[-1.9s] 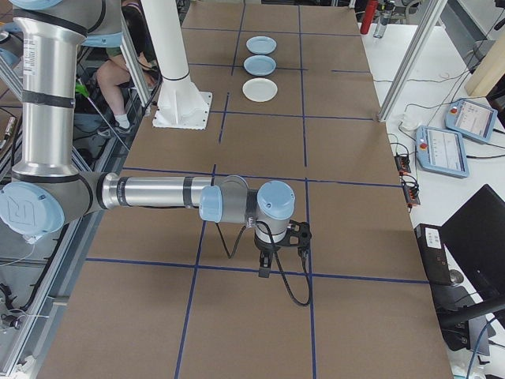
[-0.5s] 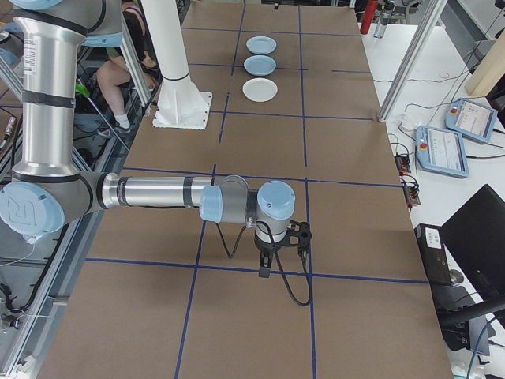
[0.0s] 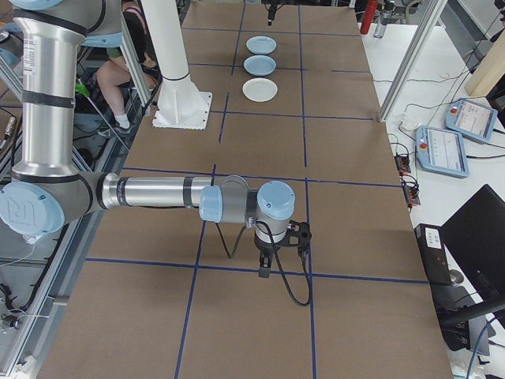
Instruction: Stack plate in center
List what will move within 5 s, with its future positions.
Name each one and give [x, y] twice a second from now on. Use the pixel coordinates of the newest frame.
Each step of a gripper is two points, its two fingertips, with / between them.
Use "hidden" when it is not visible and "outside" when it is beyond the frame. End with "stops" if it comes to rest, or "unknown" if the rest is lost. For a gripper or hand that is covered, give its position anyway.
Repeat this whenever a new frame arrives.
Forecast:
light blue plate: [261, 45] [261, 45] [261, 45] [261, 45] [260, 44] [261, 44] [263, 44] [267, 44] [266, 48] [263, 54] [261, 59]
left gripper: [270, 25]/[270, 21] [266, 32]/[266, 28] [263, 38]/[263, 34] [262, 38]/[262, 35] [262, 38]/[262, 36] [263, 36]/[263, 35] [265, 36]/[265, 34] [266, 36]/[266, 34] [265, 40]/[265, 38] [263, 45]/[263, 44] [260, 51]/[260, 49]

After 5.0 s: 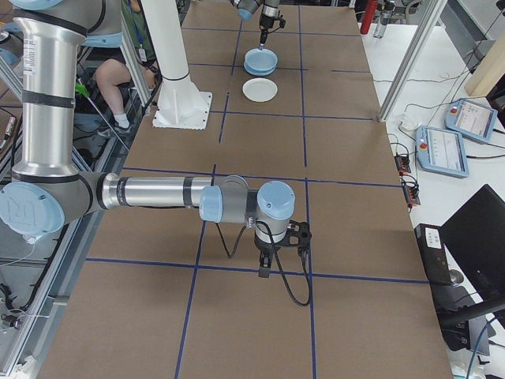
white plate: [260, 90] [260, 90] [260, 90] [260, 90] [260, 90] [260, 90] [259, 90] [258, 91] [258, 89] [262, 77] [264, 67]
left gripper: [260, 51]/[260, 49] [261, 51]/[261, 48] [263, 55]/[262, 50] [267, 60]/[263, 55] [259, 71]/[253, 67] [254, 81]/[248, 76] [253, 83]/[248, 79] [252, 83]/[249, 80] [252, 80]/[251, 78] [258, 67]/[257, 66] [261, 57]/[261, 55]

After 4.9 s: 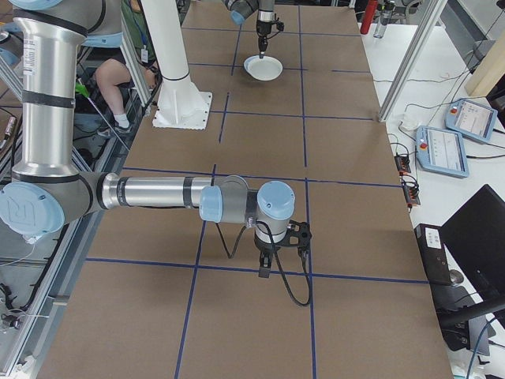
left gripper: [262, 58]/[261, 57] [260, 53]/[260, 52] [260, 52]/[260, 50] [260, 52]/[260, 49] [260, 53]/[260, 49] [263, 43]/[264, 39] [267, 30]/[269, 26] [272, 19]/[273, 15] outside outside outside

